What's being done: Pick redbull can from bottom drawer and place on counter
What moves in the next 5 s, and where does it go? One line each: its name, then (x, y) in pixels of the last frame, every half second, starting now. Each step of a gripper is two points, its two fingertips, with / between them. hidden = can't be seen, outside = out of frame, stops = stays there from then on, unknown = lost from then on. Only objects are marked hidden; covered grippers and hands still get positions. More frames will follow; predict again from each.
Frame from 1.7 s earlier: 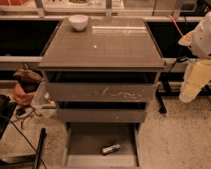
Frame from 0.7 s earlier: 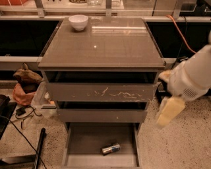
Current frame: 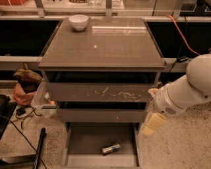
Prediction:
robot gripper: (144, 135)/(149, 91) (133, 138)/(140, 96) (115, 146)/(125, 109) (100, 153)/(112, 120) (100, 152)/(112, 121) (95, 156)/(107, 124) (90, 162)/(102, 133) (88, 166)/(102, 139) (91, 164)/(105, 139) (93, 163)/(108, 138) (100, 159)/(115, 136)

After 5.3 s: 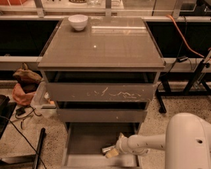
robot gripper: (106, 156)/(121, 134) (105, 156)/(118, 134) (103, 155)/(115, 134) (103, 158)/(113, 136) (102, 163)/(111, 140) (101, 162)/(110, 139) (101, 159)/(111, 137) (102, 158)/(110, 139) (102, 157)/(110, 141) (103, 154)/(107, 144) (104, 152)/(107, 144)

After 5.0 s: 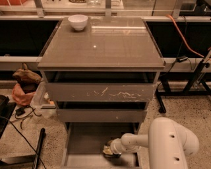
Red Bull can: (112, 150) (114, 143) (113, 136) (114, 134) (114, 133) (113, 125) (112, 114) (113, 107) (116, 85) (119, 58) (122, 40)
robot gripper: (104, 152)/(107, 144) (105, 144)/(109, 136) (104, 138)/(110, 129) (104, 136)/(110, 127) (105, 134)/(110, 124) (102, 128)/(109, 116) (100, 118)/(107, 104) (101, 111)/(108, 97) (103, 88)/(110, 73) (105, 63)/(113, 45) (109, 45)/(117, 27)

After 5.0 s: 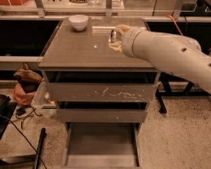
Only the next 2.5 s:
Red Bull can: (122, 40) (115, 37) (108, 42) (108, 49) stops
robot gripper: (109, 45)/(117, 27) (103, 43)/(109, 26) (97, 47)/(103, 32) (96, 54)/(101, 40) stops

